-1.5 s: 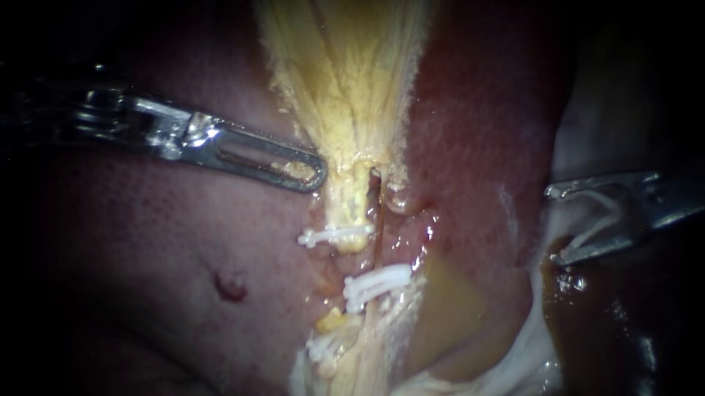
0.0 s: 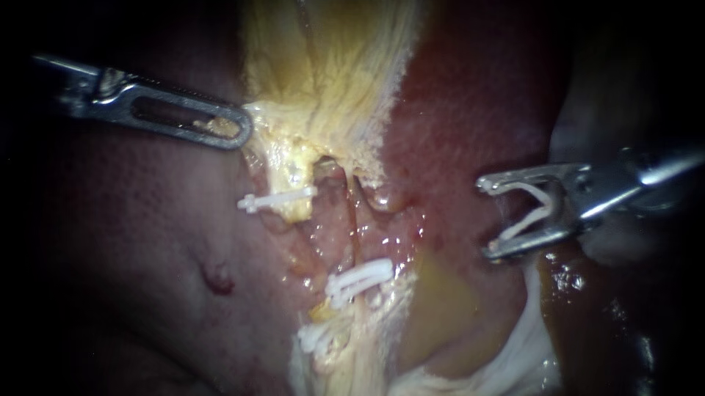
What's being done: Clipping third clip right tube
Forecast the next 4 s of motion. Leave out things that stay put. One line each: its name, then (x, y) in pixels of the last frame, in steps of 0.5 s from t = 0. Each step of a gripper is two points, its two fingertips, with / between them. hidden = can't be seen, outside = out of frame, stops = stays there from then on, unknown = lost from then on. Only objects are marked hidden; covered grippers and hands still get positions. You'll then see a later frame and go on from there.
open white surgical clip: (520, 211) (461, 216) (422, 213) (395, 210) (379, 213) (363, 216) (355, 219) (358, 223) (362, 226)
right gripper: (479, 183)/(485, 254) (422, 188)/(423, 255) (384, 186)/(384, 248) (353, 185)/(358, 244) (339, 189)/(343, 246) (325, 193)/(328, 248) (316, 198)/(320, 251) (316, 205)/(324, 255) (315, 211)/(327, 259)

